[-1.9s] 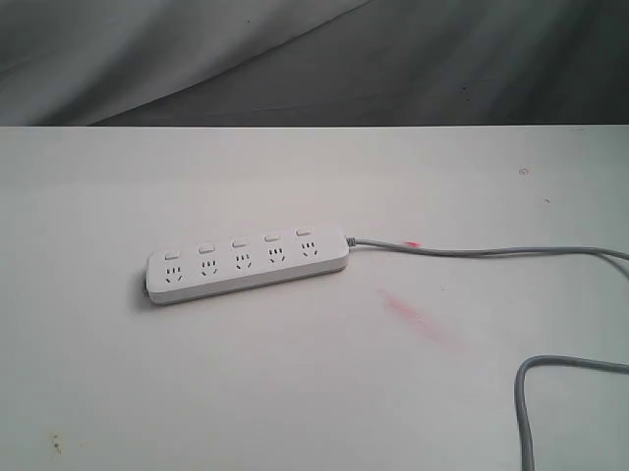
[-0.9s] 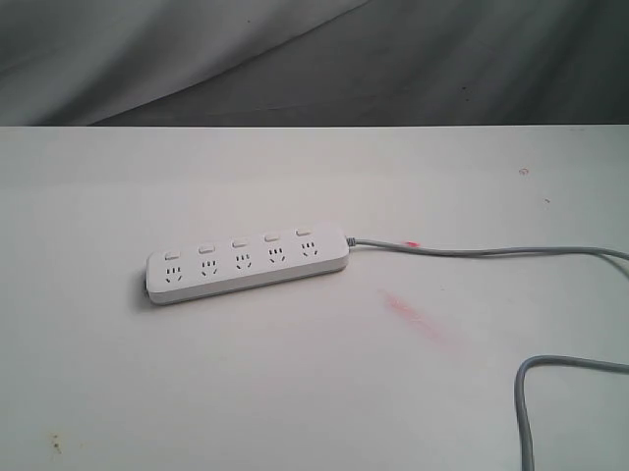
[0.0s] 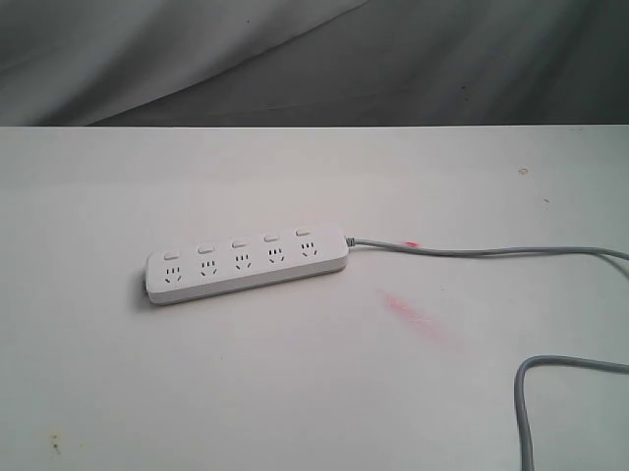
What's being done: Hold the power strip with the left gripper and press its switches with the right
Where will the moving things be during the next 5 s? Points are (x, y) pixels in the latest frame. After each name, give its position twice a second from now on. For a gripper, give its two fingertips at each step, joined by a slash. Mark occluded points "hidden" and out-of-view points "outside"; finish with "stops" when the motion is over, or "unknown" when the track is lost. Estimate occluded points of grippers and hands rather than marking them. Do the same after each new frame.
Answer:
white power strip: (248, 264) (248, 264) (248, 264) (248, 264) (248, 264) (248, 264) (249, 262) (250, 261) (256, 262) (263, 263) (268, 265)
robot's left gripper: outside (7, 208)/(7, 208) (48, 239)/(52, 246) (47, 225)/(86, 287) (105, 226)/(130, 286) (111, 221)/(126, 276) (120, 230)/(132, 282) (127, 252)/(139, 300) (131, 252)/(139, 302) (147, 253)/(153, 301) (149, 254)/(152, 303)

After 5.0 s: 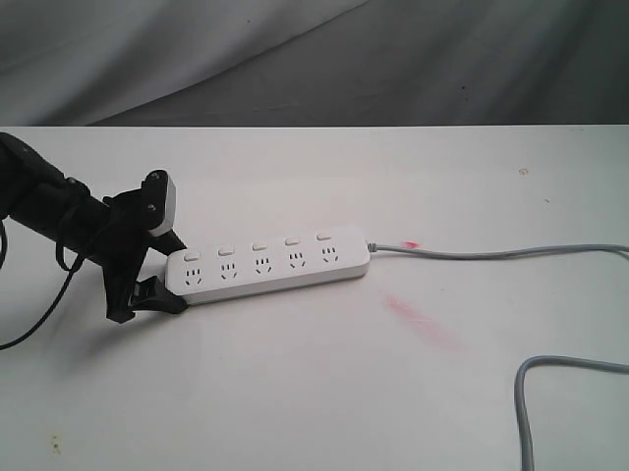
robot's right gripper: outside outside outside outside (620, 249)/(620, 249) (416, 146)/(416, 146) (283, 188)/(283, 188) (223, 205)/(223, 205) (194, 228)/(206, 198) (180, 250)/(196, 219) (185, 244)/(201, 213)

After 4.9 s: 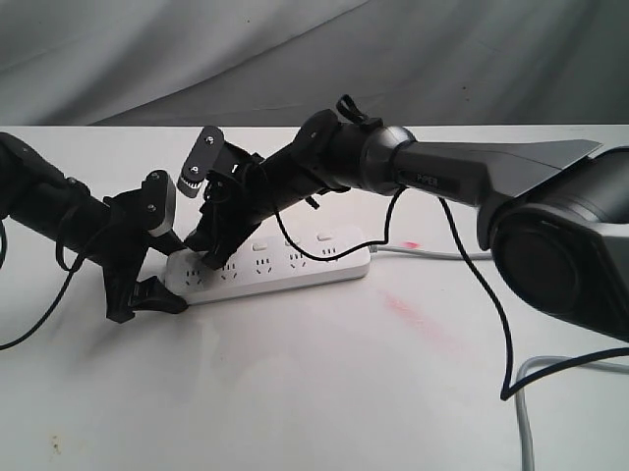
robot's right gripper: (186, 244)/(202, 213) (183, 248)/(199, 217) (184, 251)/(199, 220) (187, 260)/(199, 226) (178, 259)/(189, 225) (202, 241)/(211, 207) (213, 242)/(222, 208) (218, 249)/(226, 215) (224, 262)/(233, 229) (223, 249)/(232, 215) (255, 239)/(262, 206)

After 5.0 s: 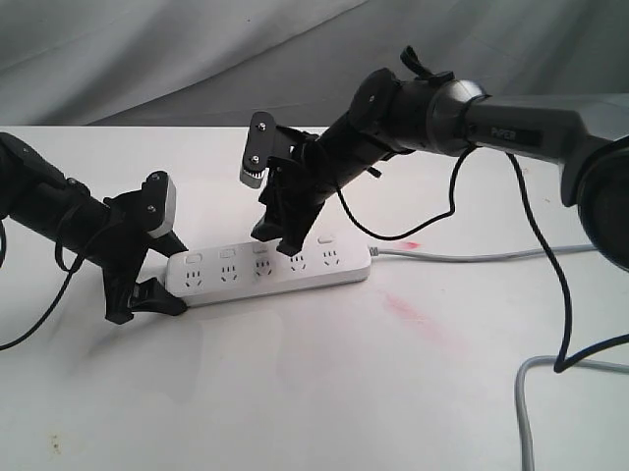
robot's right gripper: (255, 239)/(262, 206) (256, 240)/(266, 207) (255, 244)/(265, 212) (259, 247)/(267, 214) (261, 252)/(269, 219) (257, 257)/(267, 224) (260, 252)/(267, 218) (284, 233)/(292, 200) (282, 242)/(291, 210) (285, 249)/(294, 218) (297, 248)/(307, 219)

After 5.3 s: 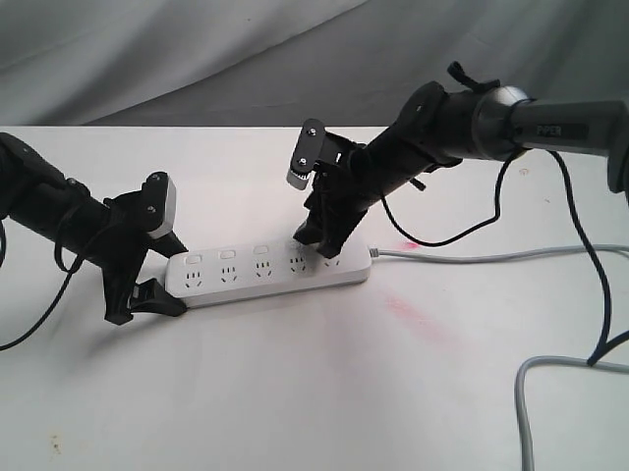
robot's right gripper: (298, 241)/(308, 210) (316, 228)/(325, 196) (318, 236)/(327, 206) (320, 245)/(330, 216) (326, 242)/(337, 214) (338, 198)/(344, 176) (411, 221)/(411, 221) (486, 256)/(486, 256) (536, 244)/(536, 244) outside outside

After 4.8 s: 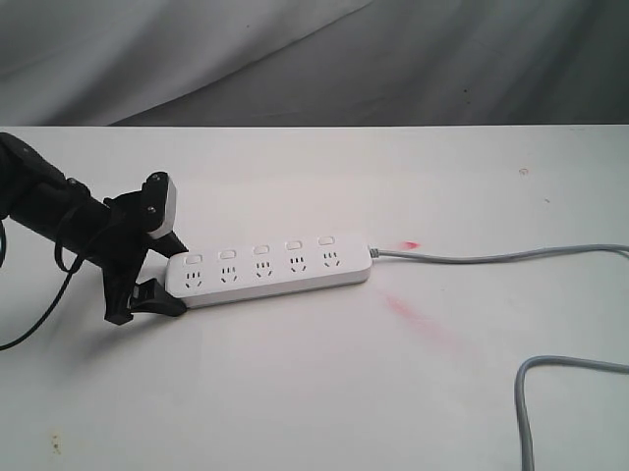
robot's left gripper: (150, 256)/(152, 306) (150, 256)/(152, 306) (150, 256)/(152, 306) (150, 256)/(152, 306) (153, 252)/(156, 302) (152, 243)/(159, 305) (97, 160)/(120, 233) outside/(51, 59) outside outside outside

